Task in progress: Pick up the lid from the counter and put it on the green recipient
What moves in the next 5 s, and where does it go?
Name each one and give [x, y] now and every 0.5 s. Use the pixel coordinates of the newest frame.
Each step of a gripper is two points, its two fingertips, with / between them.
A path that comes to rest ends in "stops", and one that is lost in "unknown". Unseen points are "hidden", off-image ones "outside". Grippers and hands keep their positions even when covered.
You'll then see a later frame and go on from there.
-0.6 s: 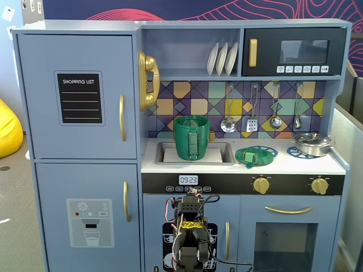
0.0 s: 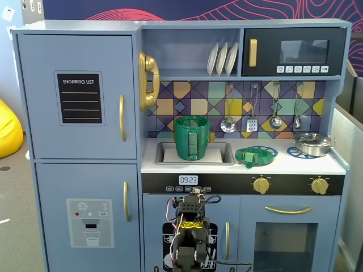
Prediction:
green plastic lid: [254, 156] [254, 156] [254, 156] [252, 150] [249, 143] [216, 116] [198, 114] [192, 117] [192, 119] stops
black robot gripper: [193, 201]/[200, 201] [219, 179]/[230, 181] [245, 157]/[260, 161] [246, 149]/[257, 152] [246, 142]/[255, 143] [210, 116]/[220, 116] [194, 113]/[205, 113] [189, 115]/[200, 116] [189, 118]/[201, 118] [182, 116]/[202, 119] [182, 136]/[198, 137]

